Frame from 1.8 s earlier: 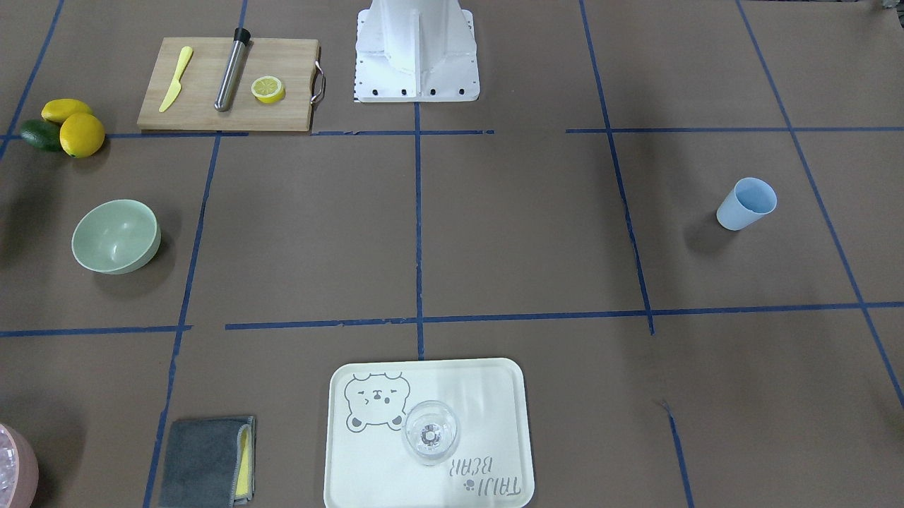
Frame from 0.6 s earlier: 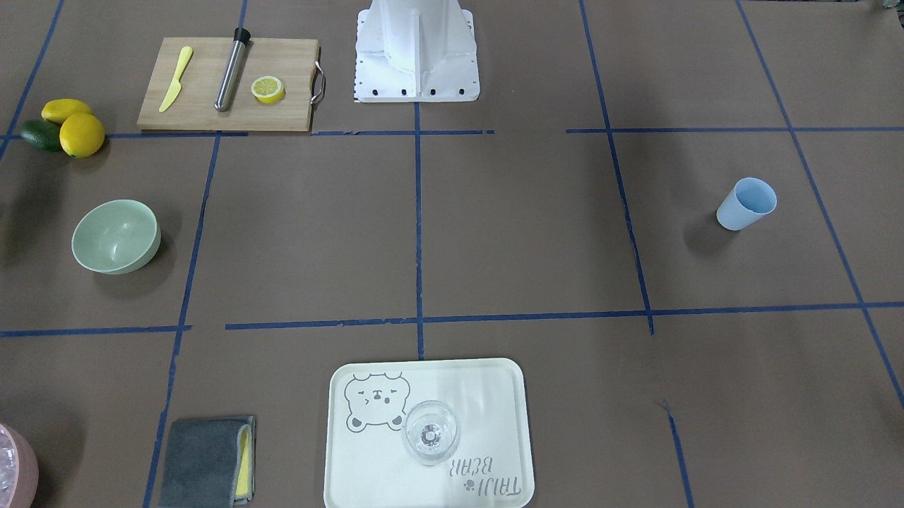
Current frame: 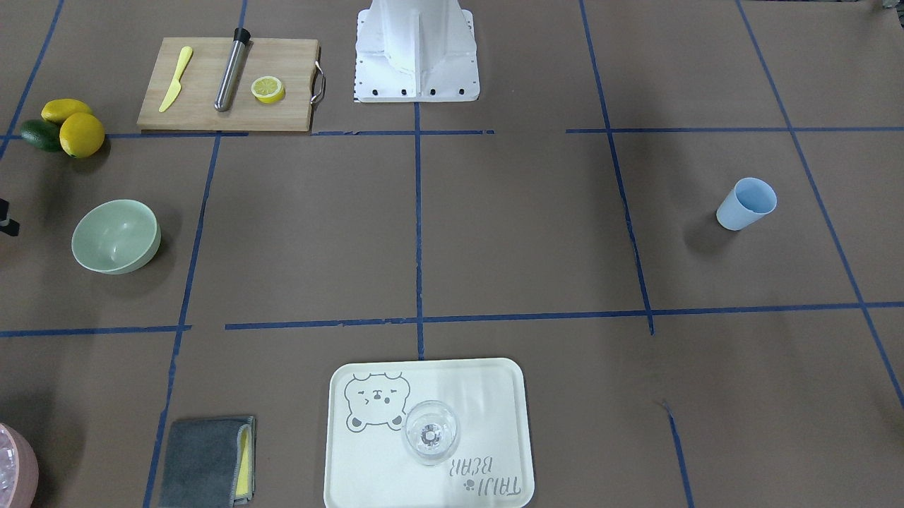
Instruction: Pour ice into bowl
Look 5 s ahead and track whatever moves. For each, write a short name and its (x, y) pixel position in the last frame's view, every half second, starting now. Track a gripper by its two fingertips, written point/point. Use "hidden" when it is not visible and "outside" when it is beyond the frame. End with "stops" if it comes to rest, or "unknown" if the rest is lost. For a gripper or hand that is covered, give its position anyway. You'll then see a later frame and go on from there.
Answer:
light green bowl: (116, 237) (116, 237) (120, 235) (125, 233) (175, 228) (303, 219) (431, 210) (474, 211) (496, 213) stops
robot's left gripper: outside outside outside outside outside outside outside outside outside outside outside/(881, 167)
robot's right gripper: (9, 230)/outside (91, 229)/(42, 234) (104, 235)/(55, 237) (101, 238)/(81, 239) (117, 231)/(114, 231) (251, 217)/(249, 217) (402, 207)/(400, 207) (461, 207)/(459, 207) (469, 207)/(457, 205) (428, 207)/(386, 197) (243, 208)/(195, 205)

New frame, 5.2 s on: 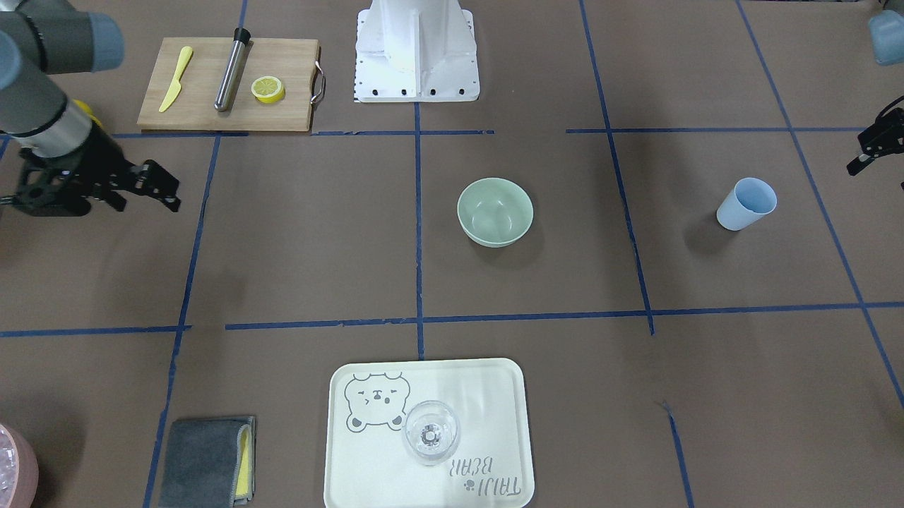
robot's left gripper: (902, 190)/(852, 173) (850, 172)/(803, 154) (846, 166)/(799, 153) (809, 171)/(770, 165) (795, 169)/(747, 165) (793, 169)/(744, 167) (773, 174)/(726, 173) (771, 182)/(723, 183) (750, 192)/(704, 193) (762, 199)/(716, 201) (765, 206)/(719, 209)
robot's right gripper: (176, 208)/(126, 208) (100, 205)/(45, 209) (95, 205)/(41, 208) stops

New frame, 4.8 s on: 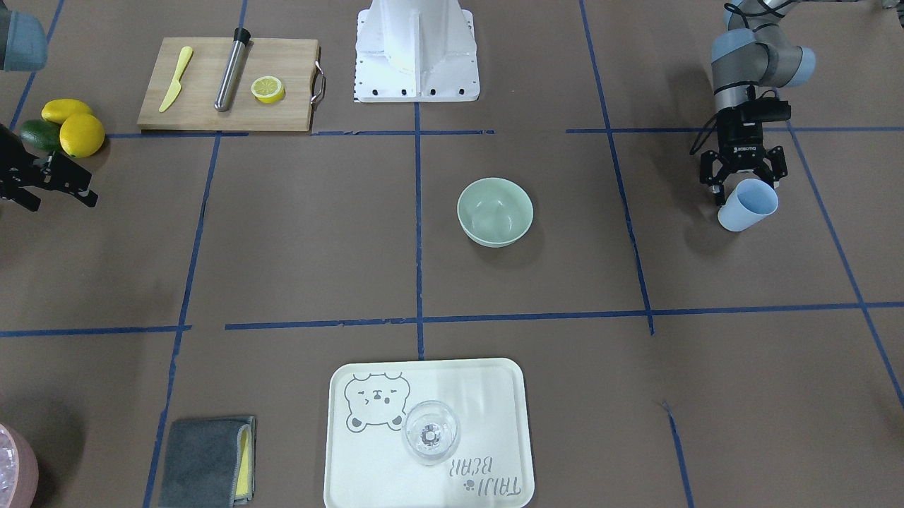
light blue cup: (746, 205) (746, 205) (747, 205) (747, 205) (746, 205) (721, 196) (677, 183) (638, 173) (589, 173) (561, 175) (549, 178)
robot's left gripper: (768, 203)/(722, 206) (761, 210)/(716, 213) (762, 219)/(718, 223) (759, 225)/(716, 229) (758, 229)/(726, 232) (732, 224)/(698, 224) (684, 215)/(646, 210) (646, 207)/(607, 202) (611, 202)/(574, 199) (582, 205)/(551, 208) (574, 203)/(554, 209)

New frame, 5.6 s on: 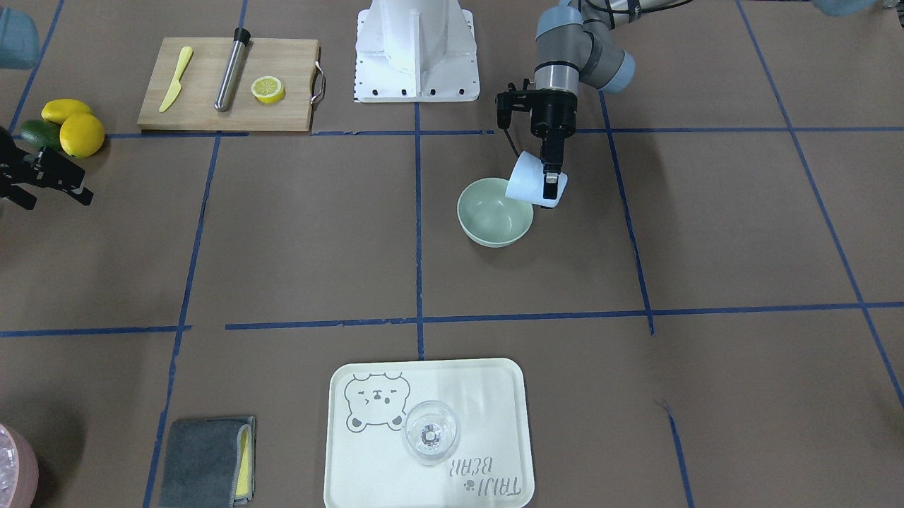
light blue cup: (535, 181) (537, 181) (539, 181) (544, 177) (553, 170) (567, 167) (580, 164) (630, 166) (688, 168) (708, 172) (723, 176)
robot's left gripper: (550, 201)/(547, 210) (541, 199)/(551, 209) (546, 197)/(561, 208) (551, 190)/(561, 203) (577, 191)/(559, 203) (594, 191)/(557, 194) (597, 195)/(559, 193) (637, 200)/(600, 199) (702, 197)/(664, 198) (750, 196)/(712, 198) (751, 199)/(717, 197)
robot's right gripper: (88, 201)/(35, 205) (88, 201)/(36, 205) (88, 203)/(35, 206) (87, 204)/(34, 207) (83, 207)/(29, 210) (79, 210)/(24, 214) (77, 212)/(23, 217) (75, 212)/(21, 217) (74, 209)/(18, 215) stops

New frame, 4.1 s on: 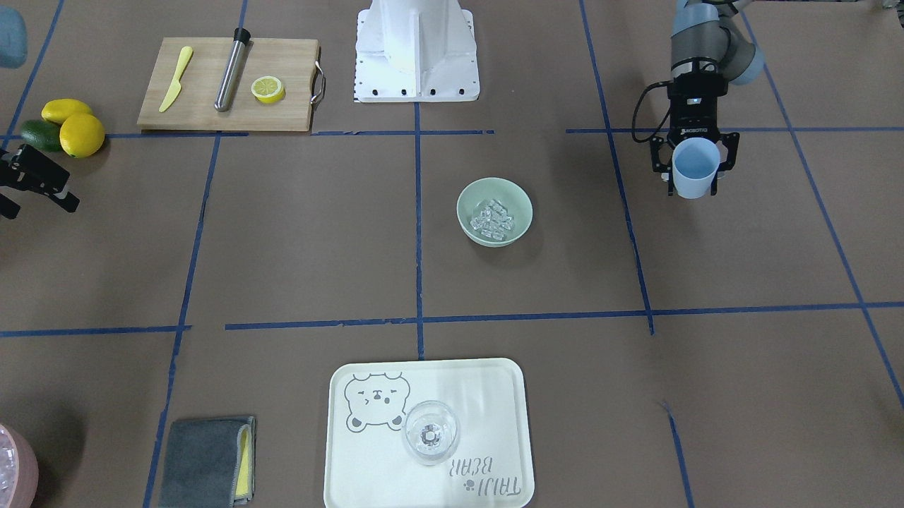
light blue cup: (695, 168) (710, 172) (724, 176) (739, 180) (740, 191) (741, 200) (742, 207) (737, 212) stops
robot's left gripper: (711, 196)/(673, 197) (753, 197)/(715, 198) (750, 199)/(716, 197) (743, 206)/(712, 203) (741, 212)/(710, 209) (745, 226)/(713, 226) (746, 232)/(714, 232) (741, 236)/(710, 236) (739, 237)/(707, 237) (743, 234)/(697, 233) (752, 229)/(705, 228)

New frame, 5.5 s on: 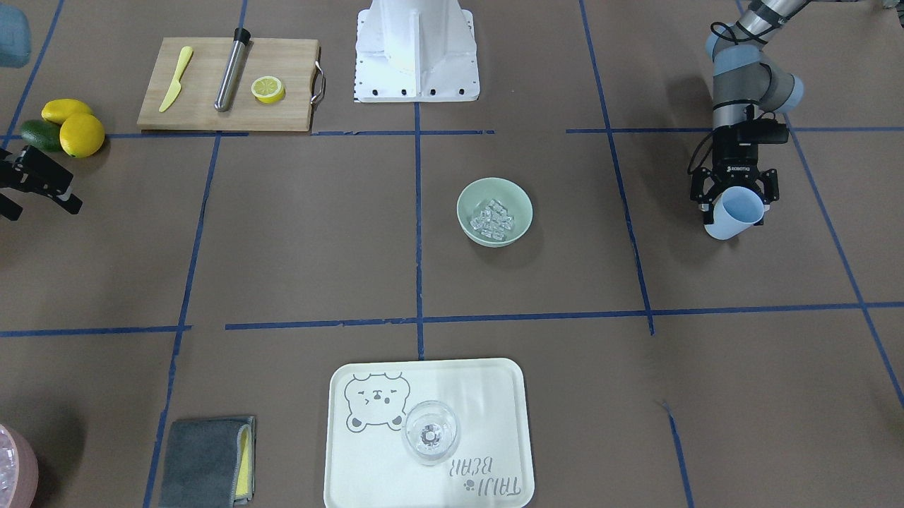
robot's left gripper: (756, 226)/(710, 225) (751, 225)/(705, 223) (747, 222)/(702, 220) (746, 215)/(702, 213) (742, 207)/(699, 204) (757, 197)/(713, 194) (801, 180)/(756, 175) (810, 172)/(764, 165) (851, 188)/(798, 181) (875, 220)/(819, 212) outside/(861, 229)
robot's right gripper: (77, 210)/(21, 216) (77, 210)/(21, 216) (77, 209)/(21, 215) (78, 209)/(22, 215) (78, 207)/(22, 213) (77, 205)/(21, 212) (77, 204)/(22, 210) (79, 206)/(23, 212) (117, 210)/(63, 215) (245, 202)/(195, 204) (391, 195)/(344, 193)

